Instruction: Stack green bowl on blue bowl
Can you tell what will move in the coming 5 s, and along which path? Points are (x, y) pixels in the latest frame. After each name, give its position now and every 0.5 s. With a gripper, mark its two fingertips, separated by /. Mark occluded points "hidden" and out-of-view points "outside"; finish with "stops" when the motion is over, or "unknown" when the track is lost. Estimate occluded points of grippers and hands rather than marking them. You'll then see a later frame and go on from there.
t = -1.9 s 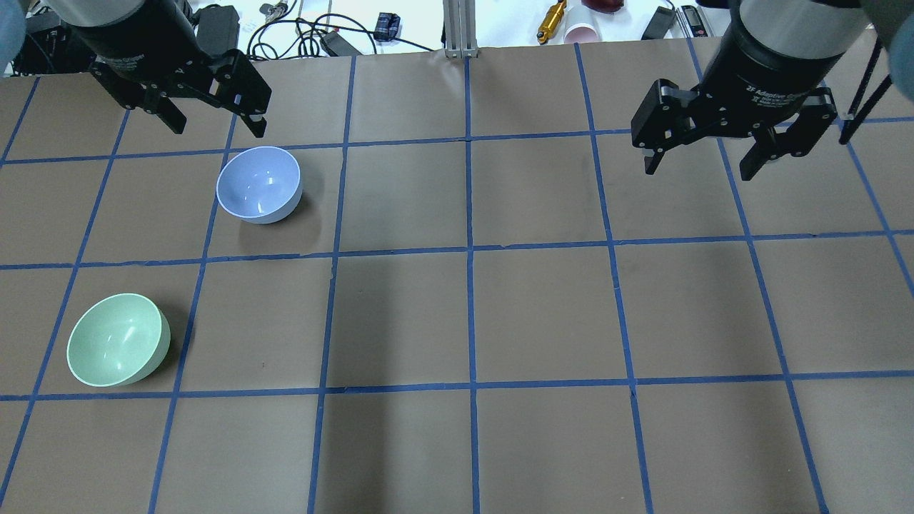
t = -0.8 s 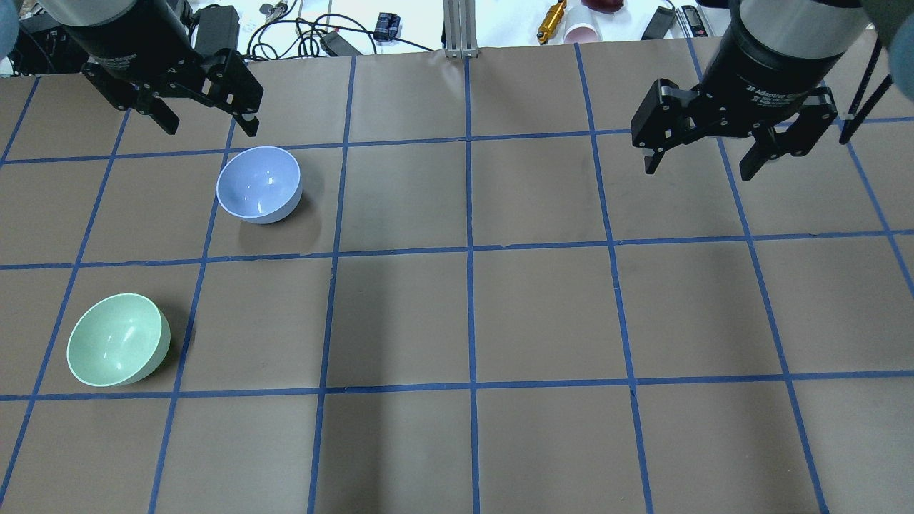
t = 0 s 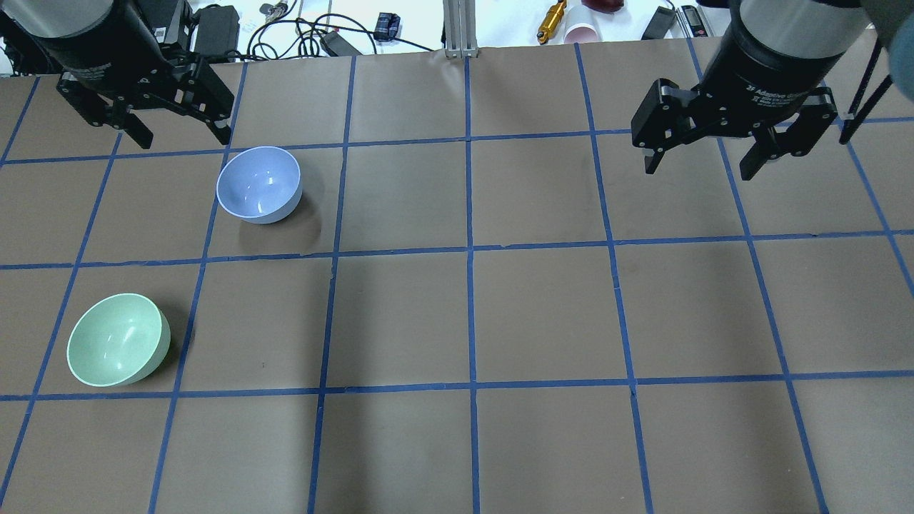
robot's left gripper: (152, 143)/(224, 139) (104, 173)/(171, 166) (68, 223)/(129, 220) (37, 263)/(91, 263) (35, 307)/(84, 308) (55, 321)/(96, 323) (57, 341)/(99, 340) (69, 353)/(110, 350) (75, 356)/(116, 353) (82, 358)/(120, 354) (105, 356)/(112, 355)

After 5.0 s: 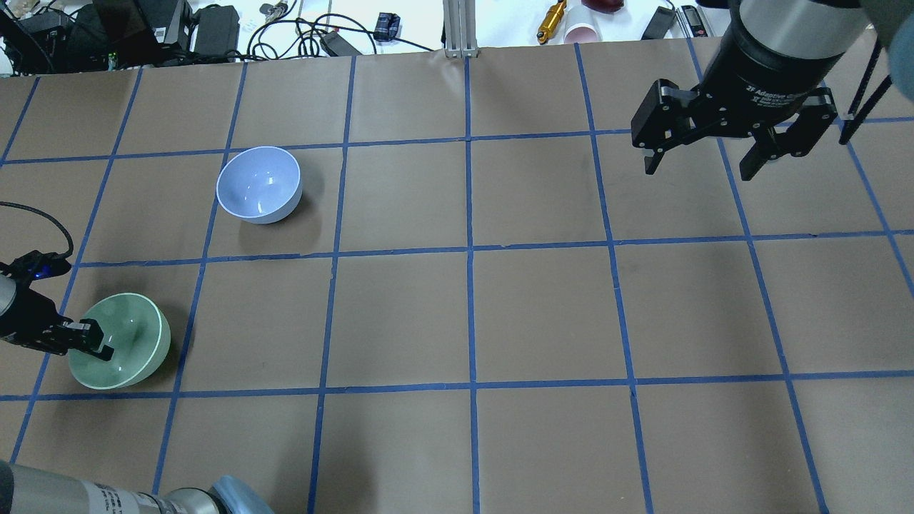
green bowl: (119, 341) (120, 341) (120, 341) (120, 341) (120, 338) (113, 323) (121, 266) (160, 213) (206, 172) (223, 158) (229, 156)
robot's left gripper: (105, 356)/(112, 355) (105, 355)/(111, 354) (105, 354)/(110, 353) (103, 353)/(109, 353) (102, 353)/(107, 352) (99, 338)/(103, 337) (104, 286)/(108, 285) (144, 239)/(148, 237) (194, 198)/(198, 195) (206, 184)/(210, 182) (212, 182)/(217, 180)

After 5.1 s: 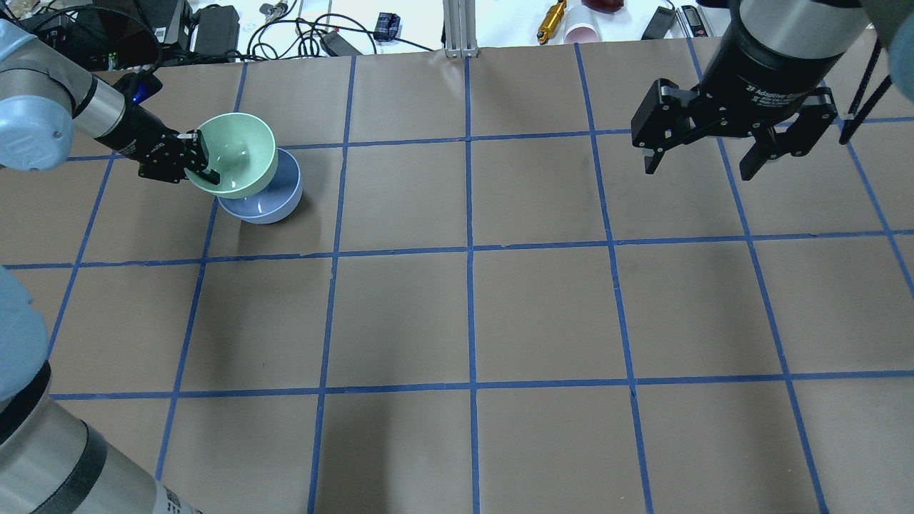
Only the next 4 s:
green bowl: (231, 156) (256, 176) stops
robot's left gripper: (214, 182)/(218, 180) (210, 183)/(222, 177) (189, 176)/(231, 160) (202, 154)/(257, 149) (225, 140)/(289, 139) (217, 130)/(289, 136) (205, 143)/(277, 147) (202, 150)/(274, 154) (205, 150)/(276, 153)

